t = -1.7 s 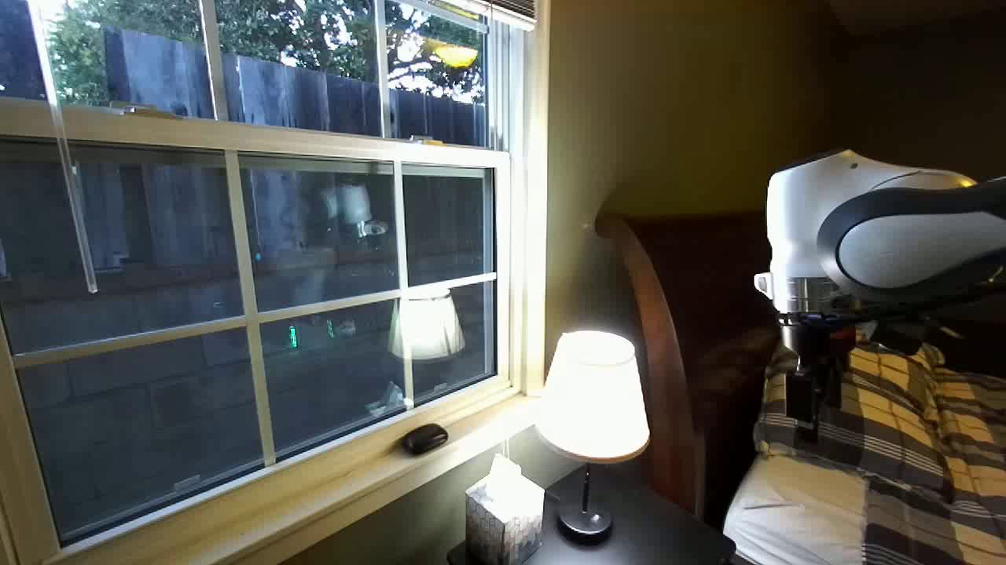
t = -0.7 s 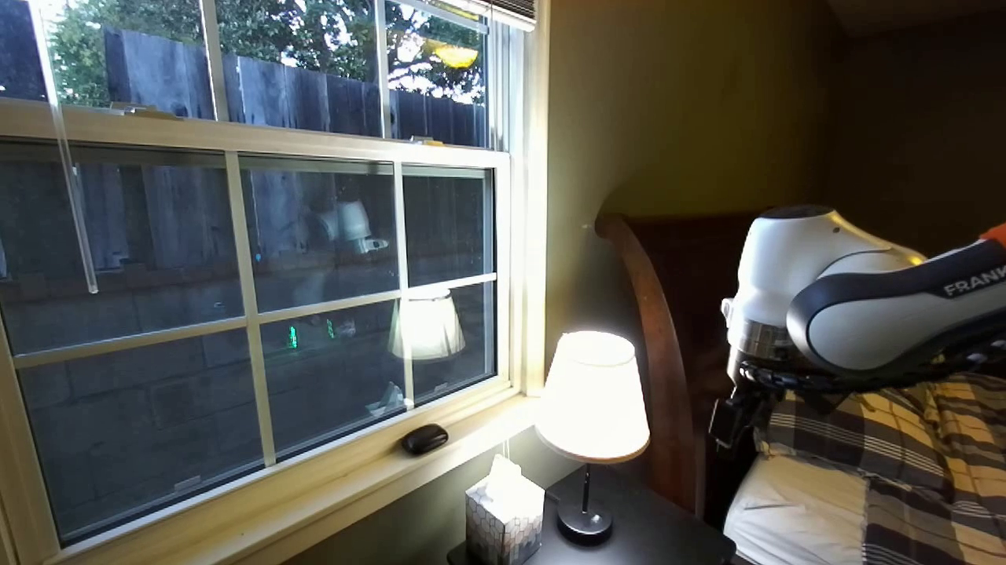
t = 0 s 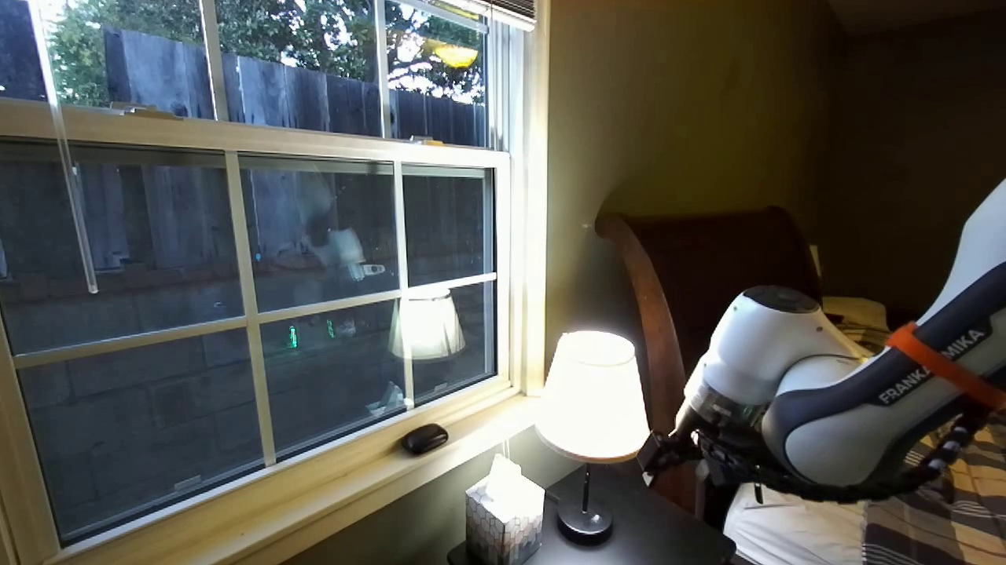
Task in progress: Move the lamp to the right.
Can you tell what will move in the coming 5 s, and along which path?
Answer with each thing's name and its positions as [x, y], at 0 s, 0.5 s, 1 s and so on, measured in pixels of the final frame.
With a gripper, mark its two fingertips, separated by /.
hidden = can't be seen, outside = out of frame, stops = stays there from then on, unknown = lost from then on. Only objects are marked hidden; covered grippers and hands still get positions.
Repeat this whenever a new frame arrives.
gripper: [698, 477]/[650, 482] [709, 480]/[657, 479] [703, 493]/[650, 495] [695, 486]/[645, 493] [692, 486]/[642, 493] [686, 466]/[636, 471] [682, 486]/[633, 494] [644, 481]/[600, 489] [639, 478]/[596, 485] [627, 464]/[585, 471] [622, 462]/[581, 471]

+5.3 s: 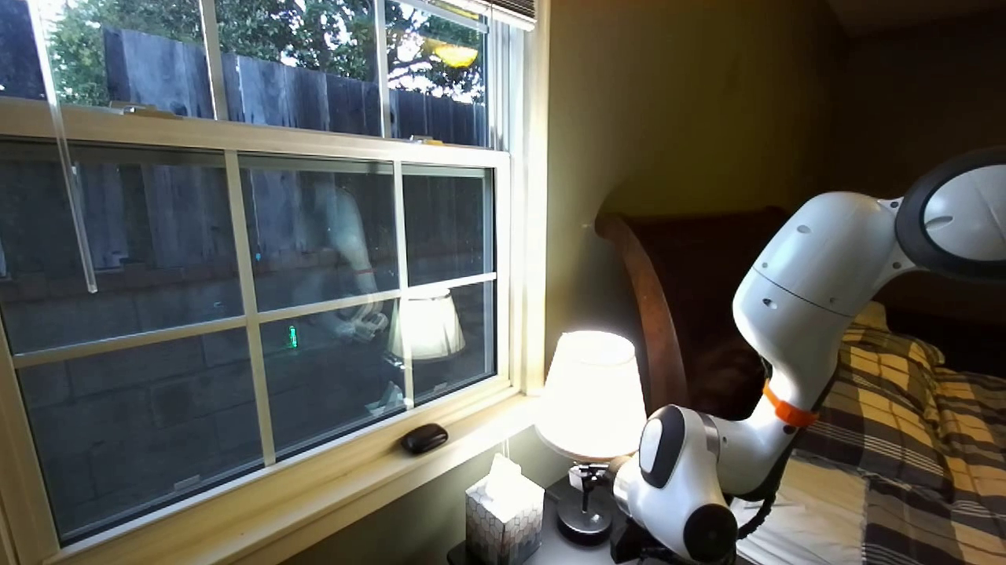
table lamp with white shade: [591, 428] [591, 428] [591, 428] [591, 428] [591, 428] [591, 428] [591, 428] [590, 428] [585, 426] [581, 420] [584, 404]
gripper: [616, 458]/[576, 467] [594, 457]/[555, 468] [596, 459]/[557, 470] [618, 459]/[580, 468] [602, 461]/[564, 471] [603, 458]/[564, 469] [606, 450]/[569, 461] [594, 450]/[576, 456] [583, 450]/[577, 452] [581, 446]/[575, 448] [579, 432]/[573, 433]

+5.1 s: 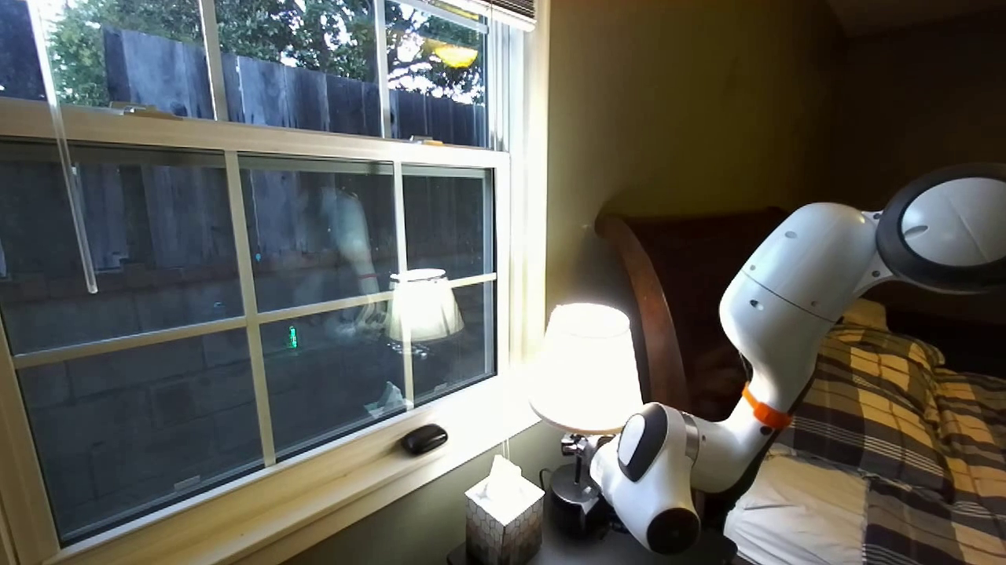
table lamp with white shade: [585, 400] [608, 378] [618, 380] [627, 383] [635, 387] [632, 393] [624, 380] [620, 384] [617, 391] [614, 394] [611, 396]
gripper: [580, 426]/[574, 426] [601, 404]/[595, 404] [630, 403]/[624, 402] [635, 412]/[629, 412] [632, 413]/[626, 413] [629, 416]/[624, 416] [622, 402]/[616, 402] [618, 405]/[612, 405] [615, 412]/[609, 412] [612, 419]/[606, 419] [616, 416]/[600, 417]

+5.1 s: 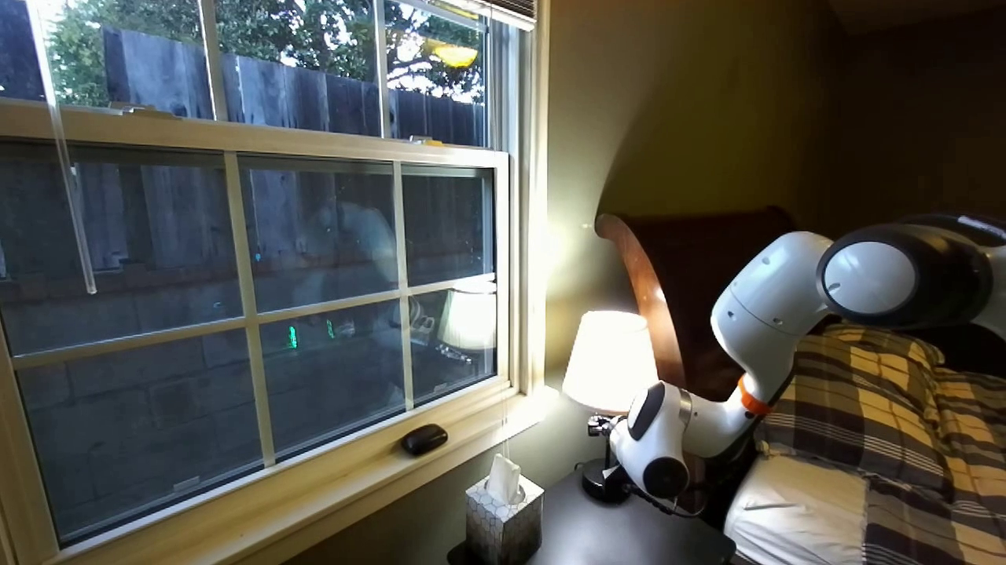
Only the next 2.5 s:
gripper: [619, 416]/[598, 417] [629, 427]/[593, 428] [633, 448]/[596, 448] [639, 472]/[599, 469] [673, 503]/[627, 501] [675, 518]/[625, 516]

